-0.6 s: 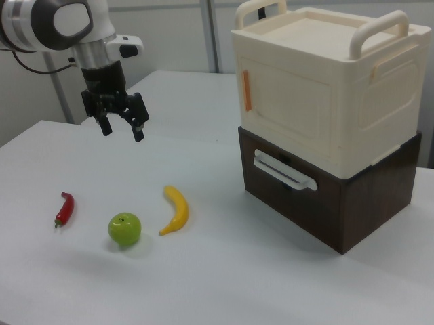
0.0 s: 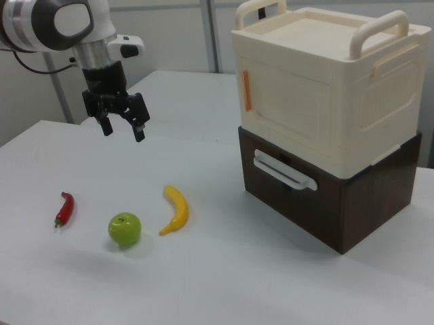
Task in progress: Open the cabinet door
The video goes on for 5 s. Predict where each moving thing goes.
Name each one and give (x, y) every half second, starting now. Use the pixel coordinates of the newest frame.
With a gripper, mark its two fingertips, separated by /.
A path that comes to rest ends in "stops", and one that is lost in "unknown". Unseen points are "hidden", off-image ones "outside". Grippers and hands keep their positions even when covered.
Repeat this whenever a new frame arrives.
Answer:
cream cabinet door with orange handle: (285, 107) (285, 107) (285, 107) (285, 107) (285, 107) (285, 107) (284, 107) (284, 107) (282, 108) (279, 110) (276, 112)
gripper: (140, 140)/(111, 135) (173, 135)/(146, 128) (212, 123)/(191, 113) (241, 111)/(221, 99) (250, 97)/(229, 85) (255, 97)/(239, 90) (251, 95)/(245, 93) (249, 96)/(246, 94) (240, 100)/(237, 99) (235, 113)/(221, 107) (224, 89)/(204, 80)

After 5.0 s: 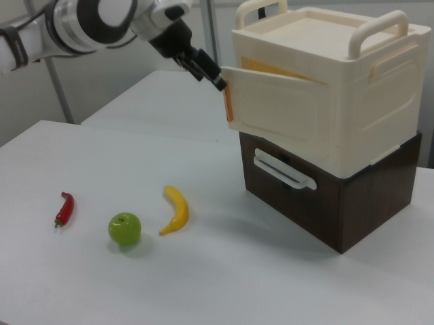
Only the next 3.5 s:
cream cabinet door with orange handle: (276, 112) (275, 113) (273, 114) (271, 117) (266, 128) (272, 139) (284, 148) (296, 157)
gripper: (223, 87)/(204, 78) (231, 48)/(208, 40) (241, 59)/(218, 51) (242, 75)/(218, 70) (233, 89)/(206, 90) (229, 102)/(197, 104) (190, 109)/(159, 107) (146, 130)/(119, 126)

